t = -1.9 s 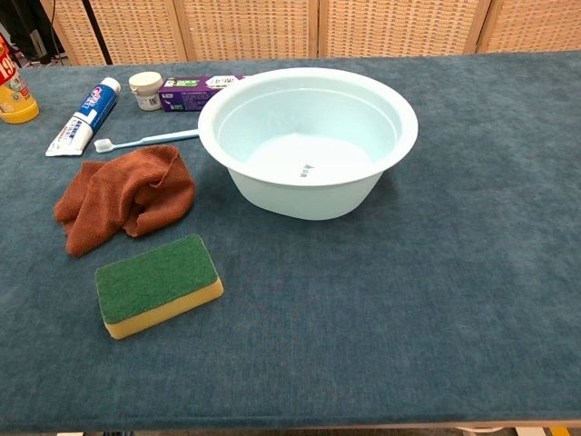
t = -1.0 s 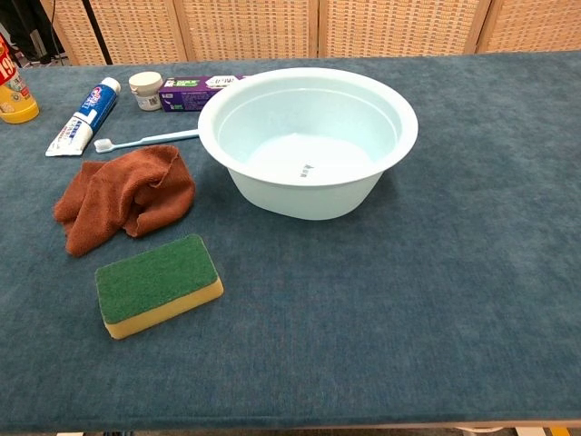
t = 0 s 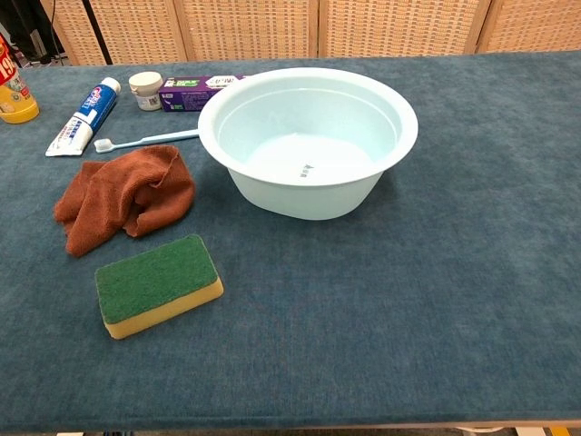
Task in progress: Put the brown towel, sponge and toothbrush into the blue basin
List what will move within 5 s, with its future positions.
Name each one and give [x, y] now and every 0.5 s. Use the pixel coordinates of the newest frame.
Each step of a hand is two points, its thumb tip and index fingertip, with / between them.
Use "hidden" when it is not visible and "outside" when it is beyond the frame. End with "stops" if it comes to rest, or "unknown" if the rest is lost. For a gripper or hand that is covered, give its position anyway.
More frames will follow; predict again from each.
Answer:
brown towel: [125, 197] [125, 197] [125, 197] [125, 197] [126, 197] [124, 200] [115, 170] [110, 86] [165, 20] [247, 24] [298, 68]
five-fingered robot hand: outside outside outside [40, 200]/[76, 130] [89, 206]/[123, 139] [104, 207]/[126, 159] [100, 171]/[111, 133] [93, 83]/[103, 44] [146, 16]/[158, 0] [231, 17]/[241, 1] [273, 64]/[285, 7]

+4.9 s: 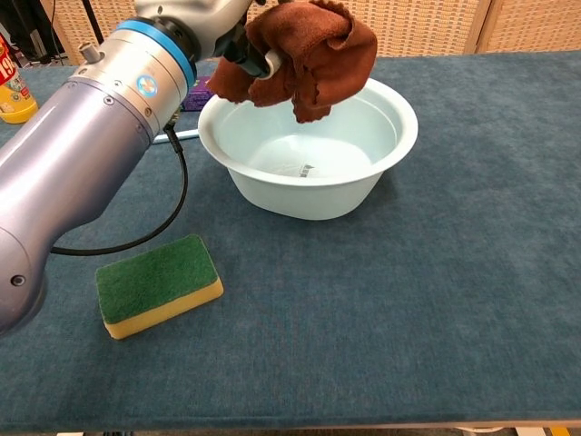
brown towel: [297, 56] [301, 114] [304, 161] stops
green and yellow sponge: [158, 286] [158, 286] [158, 286] [158, 286] [158, 286] [158, 286] [158, 286] [158, 286] [158, 286] [157, 272] [150, 247]
five-fingered robot hand: [279, 58]/[289, 5] [248, 87]/[269, 19] [205, 113]/[236, 34] [90, 146]/[128, 64] [31, 194]/[73, 107] [67, 245]/[111, 154] [126, 280]/[169, 182] [143, 303]/[185, 202] [147, 325]/[188, 224] [148, 309]/[187, 224] [145, 278]/[182, 207]

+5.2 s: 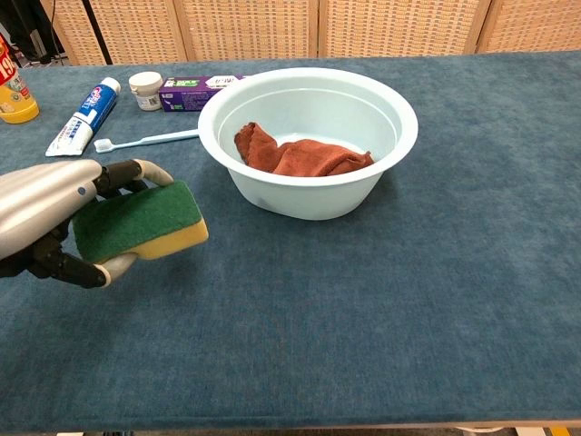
green and yellow sponge: [139, 224] [116, 114] [207, 87] [270, 53] [297, 73] [290, 139] stops
five-fingered robot hand: [136, 255]/[172, 183] [116, 147]/[147, 72] [207, 118]/[230, 46] [269, 85]/[283, 11] [296, 106]/[310, 33] [276, 120]/[290, 36] [200, 117]/[221, 30] [46, 164]/[78, 76] outside outside [0, 163]/[17, 114]

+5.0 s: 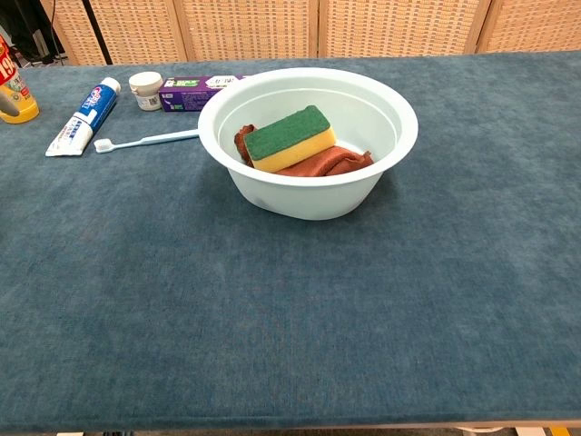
five-fingered robot hand: [0, 163]/[17, 114] [40, 115]/[60, 86] [71, 110]/[82, 89] [109, 130]/[116, 115] [128, 130]/[134, 116] [141, 134]/[146, 120] [151, 138]/[156, 125] [154, 144]/[159, 132] [150, 145]/[153, 134] [147, 148]/[150, 138] [150, 137]/[153, 128]

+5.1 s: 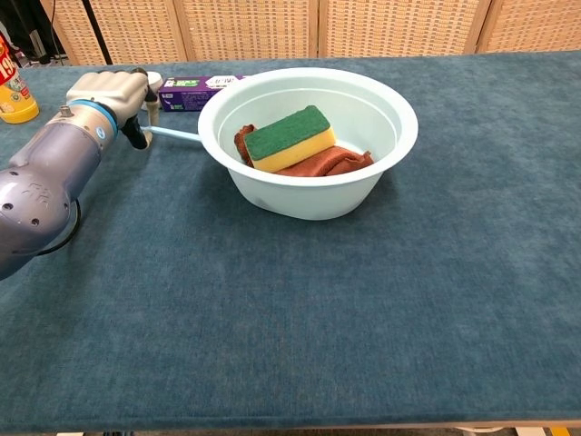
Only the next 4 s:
light blue toothbrush: [160, 131] [161, 81] [185, 50] [225, 39] [304, 56] [324, 133] [310, 169] stops
five-fingered robot hand: [151, 134]/[154, 125] [147, 84]/[152, 75] [167, 54]/[171, 44] [206, 45]/[211, 34] [278, 58]/[285, 44] [294, 91]/[307, 33] [230, 94]/[245, 20] [101, 129]/[129, 41] outside

